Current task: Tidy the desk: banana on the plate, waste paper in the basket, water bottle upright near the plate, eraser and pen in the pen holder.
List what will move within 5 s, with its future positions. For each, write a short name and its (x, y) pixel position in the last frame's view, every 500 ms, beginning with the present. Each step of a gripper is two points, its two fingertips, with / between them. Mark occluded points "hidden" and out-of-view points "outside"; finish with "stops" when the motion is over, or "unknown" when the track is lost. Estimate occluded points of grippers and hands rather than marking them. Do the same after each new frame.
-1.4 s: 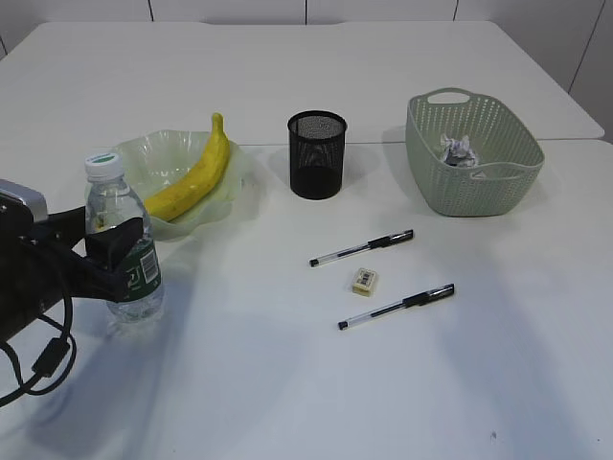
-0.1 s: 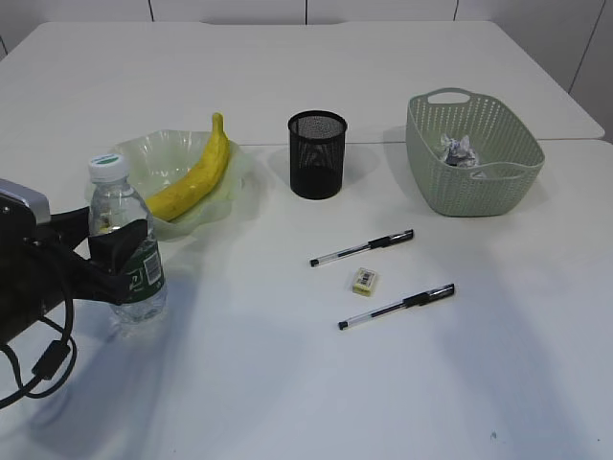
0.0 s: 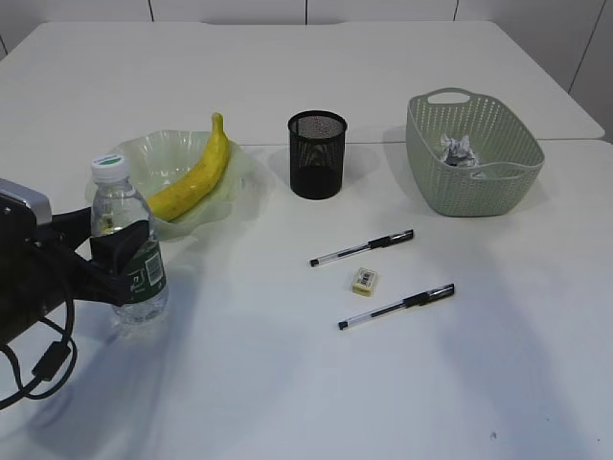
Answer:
robot's left gripper: (111, 228)/(142, 238) (112, 228)/(145, 239) (112, 228)/(148, 240) (113, 230)/(149, 242) (107, 231)/(146, 244) (103, 230)/(144, 243) (97, 236)/(140, 248) (97, 237)/(140, 249) (94, 243)/(140, 255) (89, 241)/(135, 254) (89, 241)/(135, 254)

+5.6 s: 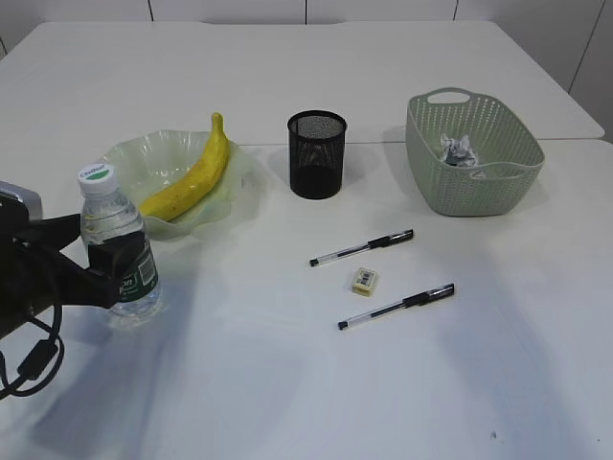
robot's left gripper: (85, 227)/(135, 240) (85, 227)/(135, 238) (85, 228)/(136, 237) (76, 196)/(129, 208) (57, 146)/(113, 160) outside/(41, 72) outside outside outside outside outside
robot's right gripper: outside outside outside outside outside outside outside outside outside/(608, 13) (520, 60)/(558, 76) (432, 119)/(471, 127)

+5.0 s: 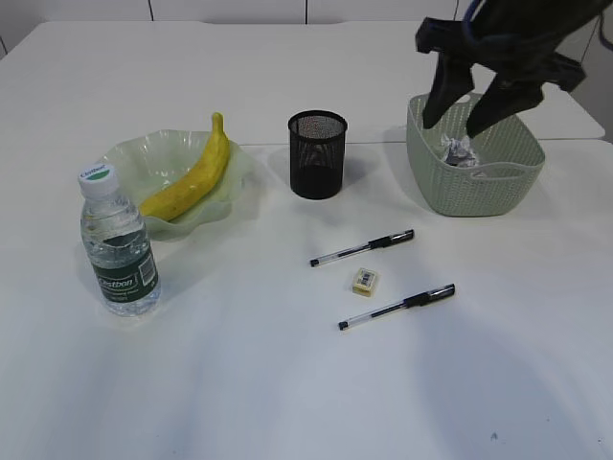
robot's right gripper: (432, 119)/(471, 127) (391, 150)/(426, 152) (365, 187)/(398, 186) (368, 236)/(402, 233) (359, 252)/(392, 247) (357, 266)/(395, 259) (357, 277)/(395, 269) (350, 278)/(388, 272) (348, 277)/(387, 271) (349, 280)/(387, 274) (355, 278)/(392, 271)

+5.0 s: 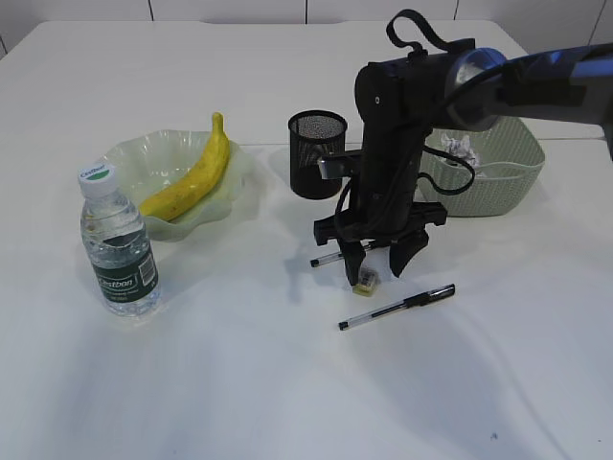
small yellow eraser: (364, 281) (364, 281) (364, 281) (364, 281) (364, 281) (362, 282) (361, 282) (357, 285) (350, 287) stops
robot's right gripper: (354, 278)/(392, 271) (354, 277)/(391, 270) (351, 279)/(388, 272) (345, 272)/(382, 266) (347, 275)/(383, 268) (339, 278)/(375, 272) (339, 278)/(376, 272) (330, 280)/(366, 276) (334, 279)/(370, 275) (334, 285)/(370, 281) (334, 289)/(370, 285)

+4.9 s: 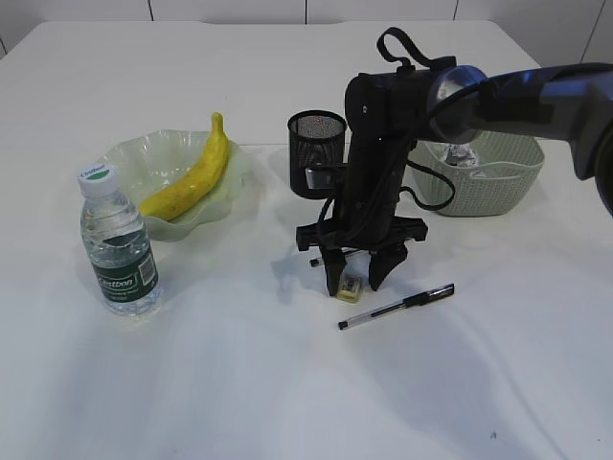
small yellow eraser: (350, 287) (350, 287) (350, 287) (345, 267) (334, 224) (325, 189) hidden hidden hidden hidden hidden
robot's right gripper: (334, 289)/(370, 285) (334, 289)/(363, 287) (338, 289)/(357, 287) (338, 288)/(356, 286) (333, 274)/(351, 273) (314, 162)/(332, 161) (320, 110)/(338, 108) (326, 73)/(344, 70) (339, 96)/(356, 93) (329, 85)/(345, 82) (325, 112)/(341, 110)

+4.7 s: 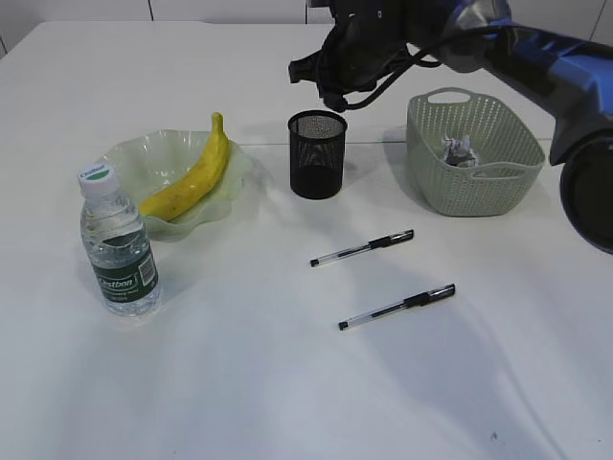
robot's right gripper: (326, 92)/(342, 90) (325, 114)/(341, 111) (326, 117)/(341, 115) (324, 117)/(343, 114) (325, 116)/(346, 113) (338, 76)/(361, 75) (350, 63)/(374, 65) (346, 43)/(370, 48) outside/(375, 2) outside outside

